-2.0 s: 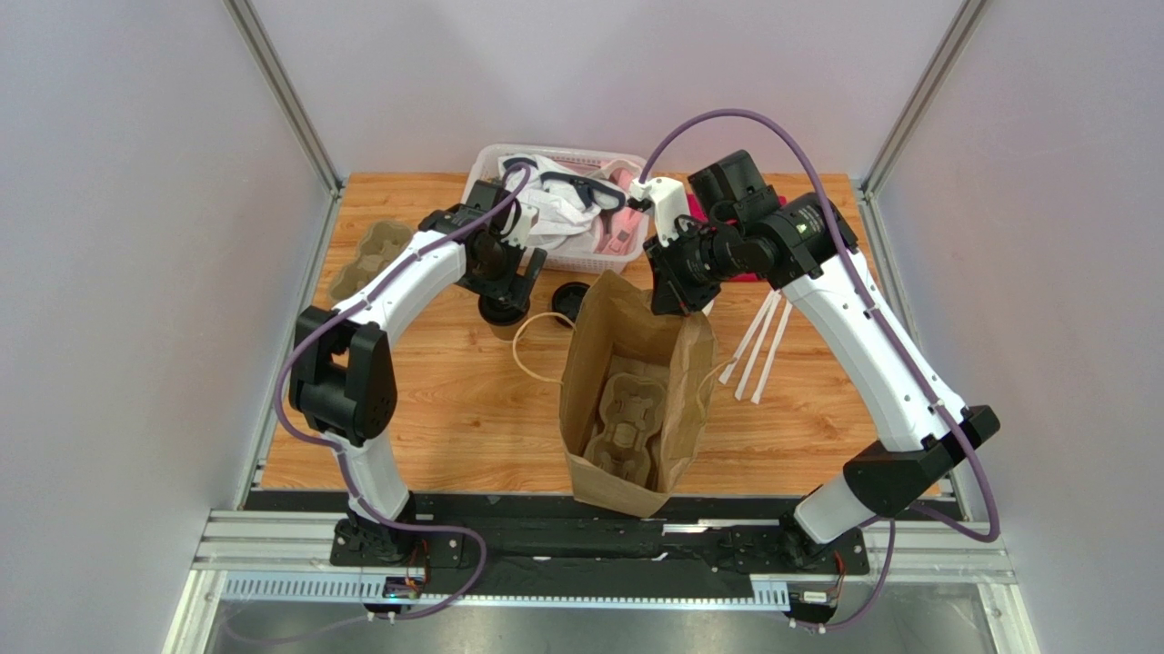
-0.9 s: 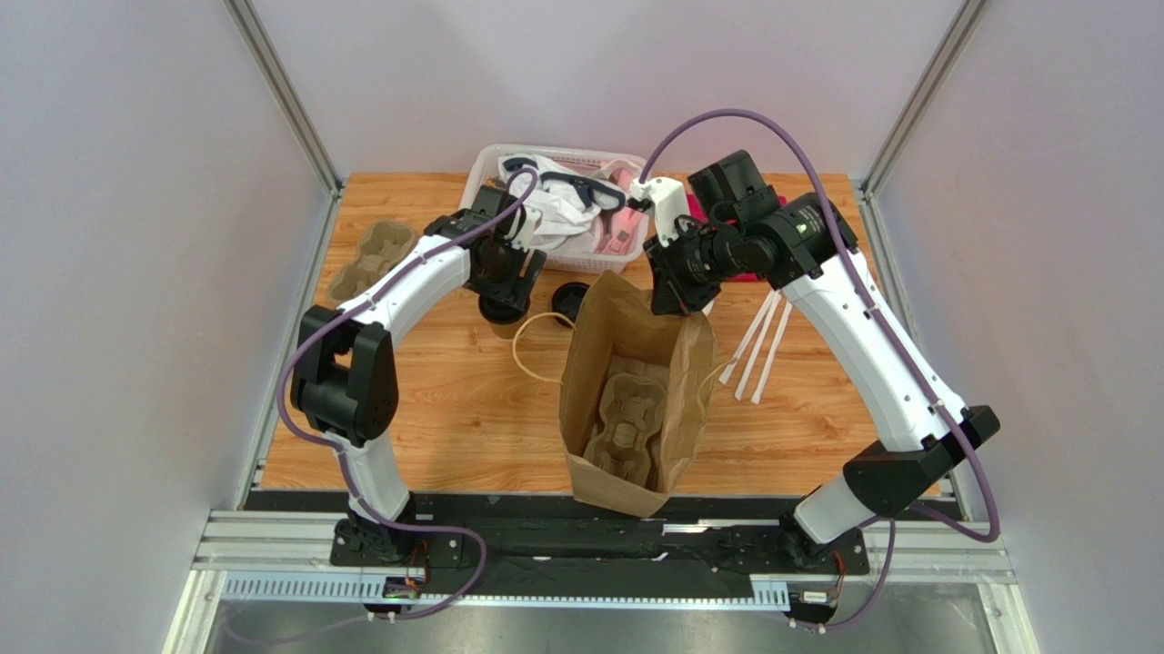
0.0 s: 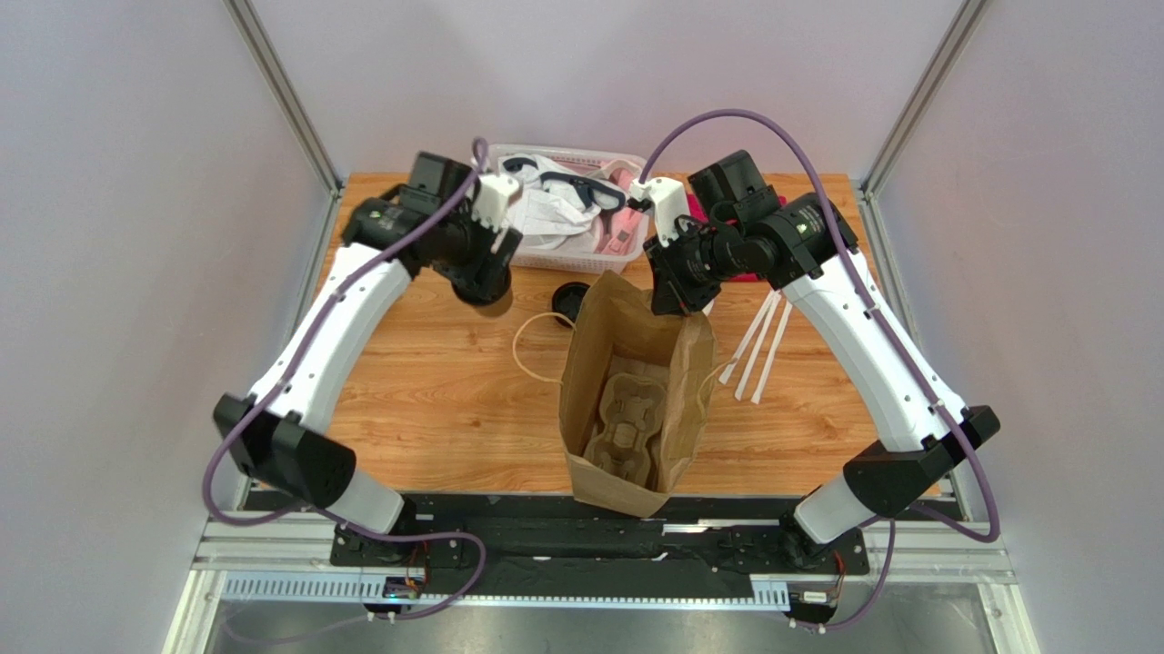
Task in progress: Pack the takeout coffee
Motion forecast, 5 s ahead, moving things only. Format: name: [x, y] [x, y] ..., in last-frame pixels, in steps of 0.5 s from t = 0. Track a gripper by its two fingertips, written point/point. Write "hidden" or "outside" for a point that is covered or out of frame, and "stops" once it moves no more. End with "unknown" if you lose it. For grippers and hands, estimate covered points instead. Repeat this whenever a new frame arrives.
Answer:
brown paper bag: [635, 394] [633, 396] [629, 398] [625, 398] [618, 392] [615, 391] [613, 391] [609, 391] [609, 391] [603, 391] [582, 385]
coffee cup with black lid: [486, 289] [561, 300] [626, 408] hidden hidden hidden hidden hidden hidden hidden hidden
robot's left gripper: [465, 265]/[501, 287] [524, 255]/[540, 321] [622, 359]/[614, 417] [606, 394]/[593, 445] [620, 395]/[600, 444] [622, 395]/[602, 443] [593, 366]/[576, 416] [600, 368]/[582, 417] [602, 371]/[583, 420] [574, 341]/[561, 389] [569, 328]/[557, 378]
robot's right gripper: [655, 309]/[656, 309] [652, 311]/[652, 311] [646, 316]/[646, 316] [642, 319]/[653, 308] [638, 298]/[660, 240] [615, 285]/[618, 270] [642, 302]/[650, 274] [627, 285]/[642, 234] [619, 268]/[619, 268] [657, 288]/[657, 288] [640, 297]/[666, 261]

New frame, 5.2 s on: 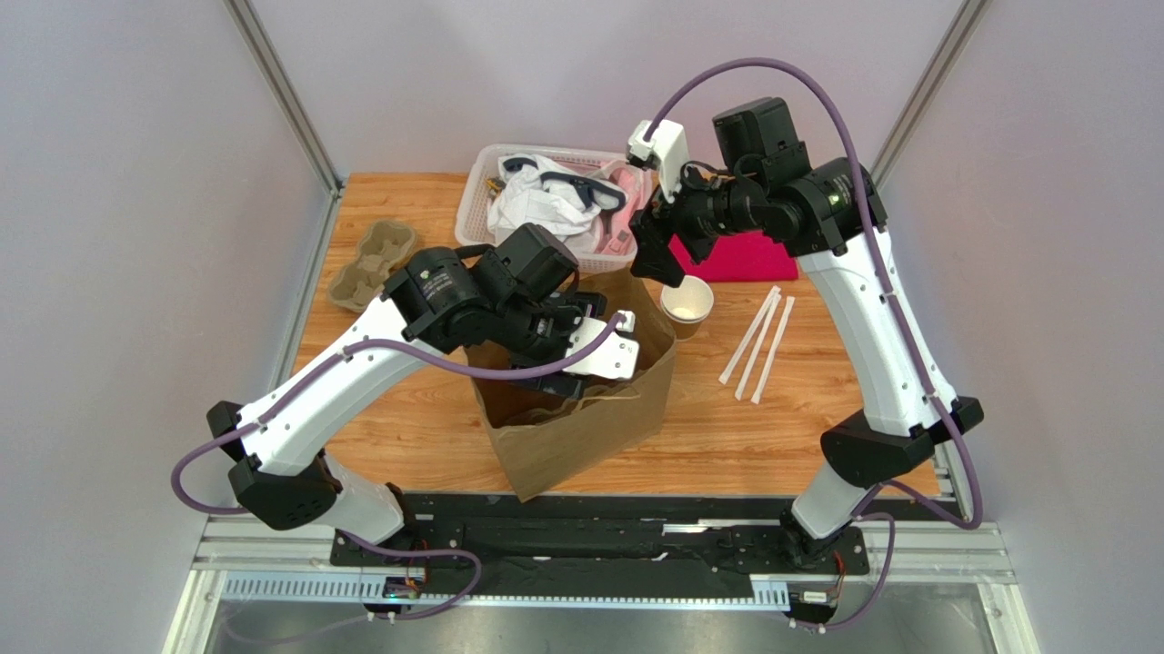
brown paper bag: [575, 383] [575, 383] [572, 375] [565, 353] [562, 398] [564, 400] [570, 411] [571, 417] [569, 420] [566, 416] [578, 395]
cardboard cup carrier: hidden hidden hidden [564, 347] [564, 427] [572, 391] hidden hidden hidden hidden hidden
robot's left gripper: [573, 332]/[560, 381] [569, 351]/[557, 399] [551, 367]/[540, 416] [535, 340]/[537, 390] [536, 368]/[537, 419] [551, 370]/[551, 419] [565, 362]/[568, 409] [589, 370]/[588, 415] [595, 379]/[592, 422] [597, 369]/[594, 412] [600, 366]/[596, 409]
robot's right gripper: [634, 270]/[659, 227] [598, 310]/[607, 260] [593, 299]/[594, 289] [624, 291]/[624, 290] [623, 347]/[623, 347] [630, 343]/[630, 342] [629, 356]/[629, 356] [630, 359]/[630, 359] [630, 364]/[630, 364] [631, 366]/[632, 366] [631, 353]/[631, 353]

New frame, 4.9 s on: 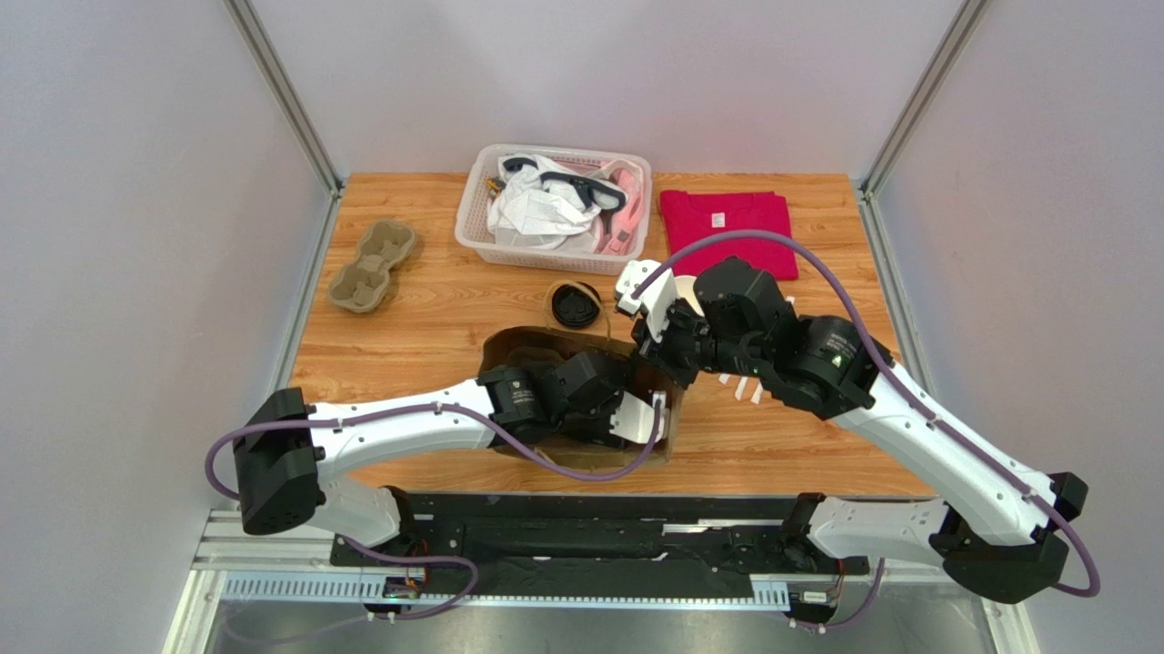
brown paper bag: [578, 396] [579, 389] [589, 369] [582, 353] [570, 342] [562, 340] stops
robot's left gripper: [599, 368]/[595, 410] [592, 361]/[587, 404] [586, 354]/[583, 396] [582, 349]/[581, 389] stops
robot's right gripper: [633, 353]/[633, 353] [623, 347]/[623, 347] [625, 338]/[625, 338] [610, 323]/[610, 323] [601, 307]/[615, 282] [630, 283]/[643, 267] [632, 285]/[632, 285] [634, 284]/[634, 284] [633, 287]/[633, 287] [625, 279]/[648, 255] [608, 282]/[626, 251]

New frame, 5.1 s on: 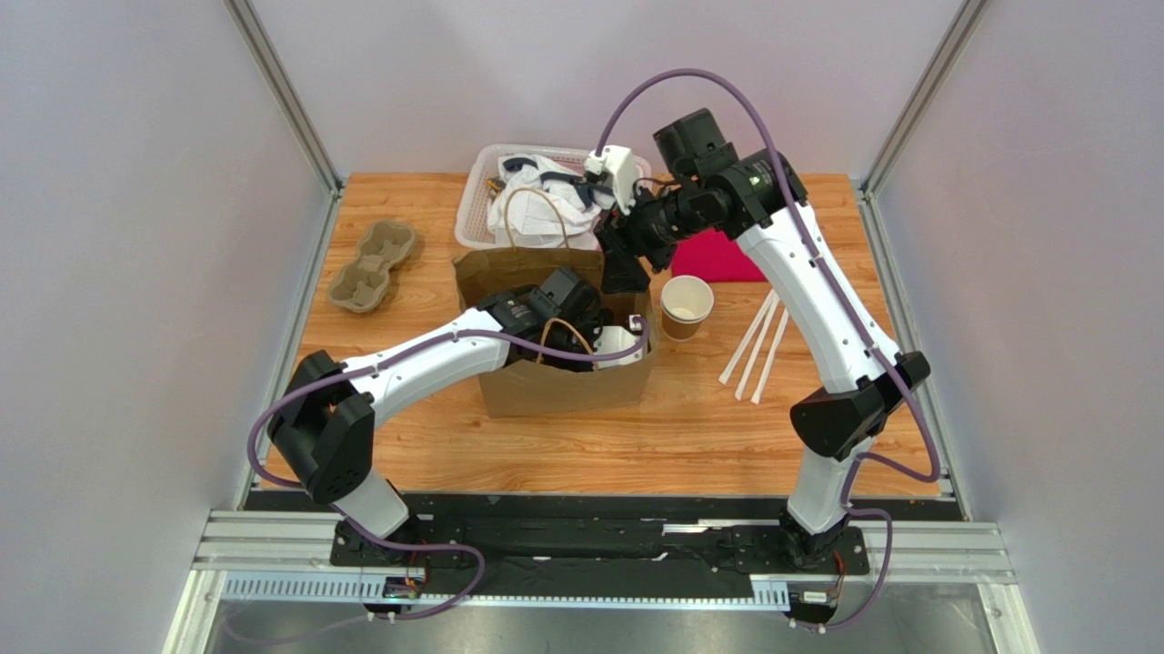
brown paper bag: [557, 332] [571, 350] [565, 385] [554, 404] [547, 407] [551, 403] [554, 401] [557, 398] [561, 394] [568, 381] [567, 364]
robot's left gripper: [581, 347]/[580, 387] [583, 354]/[581, 395] [587, 362]/[586, 403] [570, 376]/[570, 418] [556, 379]/[559, 421] [553, 375]/[558, 417] [551, 367]/[558, 410] [546, 356]/[555, 399] [558, 363]/[562, 406] [568, 379]/[567, 422] [575, 377]/[571, 418]
robot's right gripper: [606, 287]/[622, 259] [626, 320]/[626, 320] [631, 360]/[631, 360] [622, 360]/[622, 359] [624, 350]/[624, 349] [633, 348]/[633, 348] [640, 348]/[640, 348] [640, 340]/[640, 340] [637, 347]/[637, 347] [632, 343]/[632, 343] [631, 340]/[631, 339]

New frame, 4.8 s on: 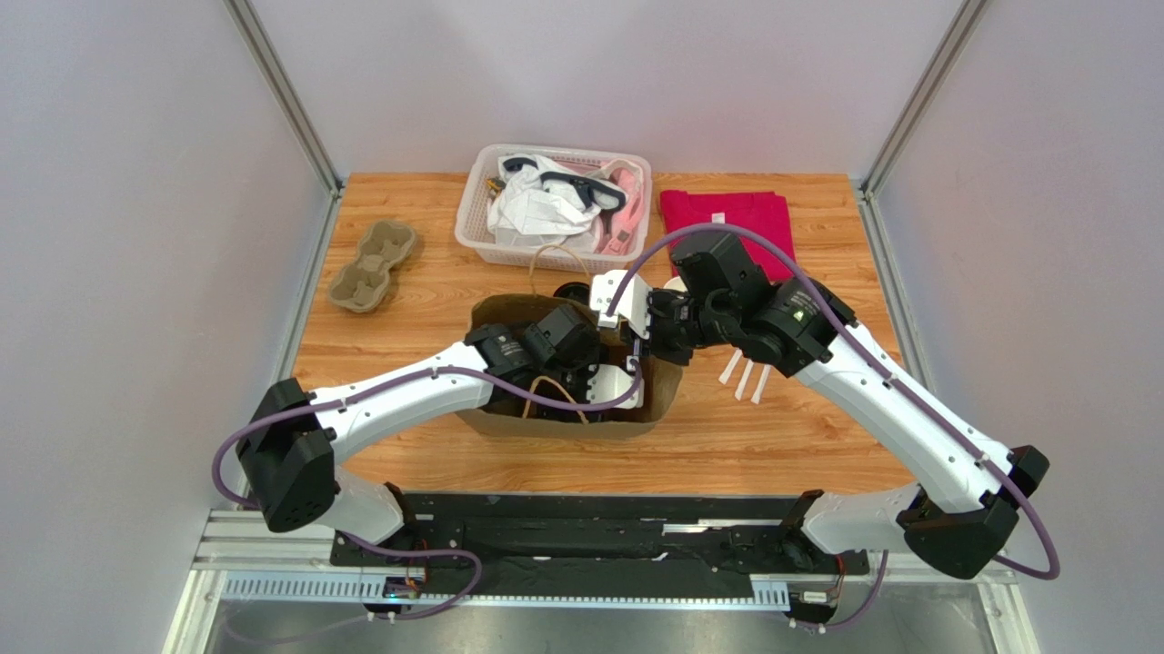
brown paper bag: [571, 365] [558, 360] [557, 358] [558, 365] [560, 368] [558, 369] [557, 365] [557, 365] [590, 427] [593, 451] [573, 400]
coffee cup with black lid: hidden hidden hidden hidden hidden hidden [593, 394] [593, 394] [606, 423] stops
robot's left gripper: [573, 377]/[570, 418] [573, 376]/[570, 416] [569, 368]/[566, 409] [571, 359]/[570, 406] [569, 339]/[571, 393] [554, 305]/[565, 362] [541, 274]/[562, 332] [492, 232]/[532, 283] [424, 220]/[480, 246] [438, 266]/[488, 290] [441, 270]/[490, 291]
robot's right gripper: [629, 344]/[629, 344] [631, 320]/[631, 320] [623, 316]/[623, 316] [627, 312]/[627, 311] [630, 310]/[630, 310] [630, 309]/[630, 308] [631, 307]/[631, 306] [629, 310]/[629, 310] [636, 347]/[636, 347] [638, 359]/[638, 359] [634, 344]/[636, 328]

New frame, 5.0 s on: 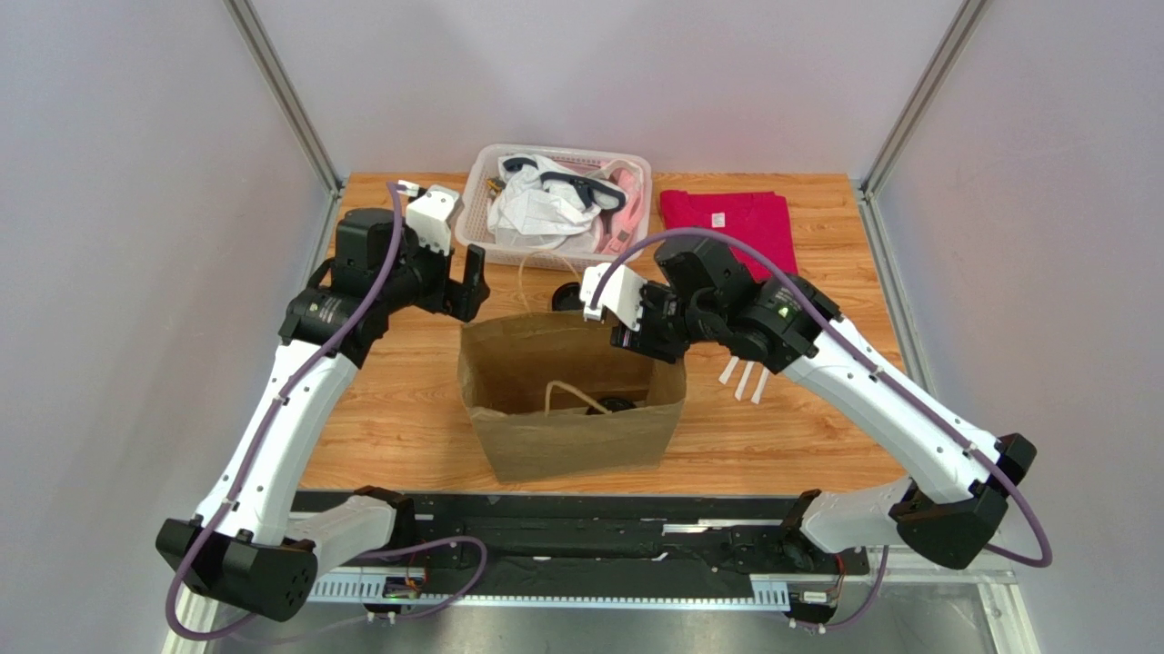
white wrapped straw: [775, 349] [775, 349] [775, 349] [775, 349] [775, 349] [783, 330] [788, 241] [678, 168] [594, 190] [566, 218] [566, 225]
robot's left gripper: [438, 270]/[487, 289] [433, 272]/[482, 288] [405, 266]/[455, 270] [399, 274]/[450, 277] [397, 276]/[448, 280] [393, 276]/[445, 280] [373, 207]/[431, 218] [425, 158]/[469, 182] [515, 168]/[533, 206] [557, 192]/[565, 230] [579, 225]/[579, 225]
robot's right gripper: [634, 343]/[639, 316] [644, 264]/[681, 219] [774, 283]/[820, 289] [780, 310]/[808, 317] [781, 310]/[801, 316] [794, 316]/[794, 316] [831, 158]/[831, 159] [670, 120]/[671, 120] [605, 140]/[605, 140] [573, 172]/[573, 172] [569, 188]/[582, 173]

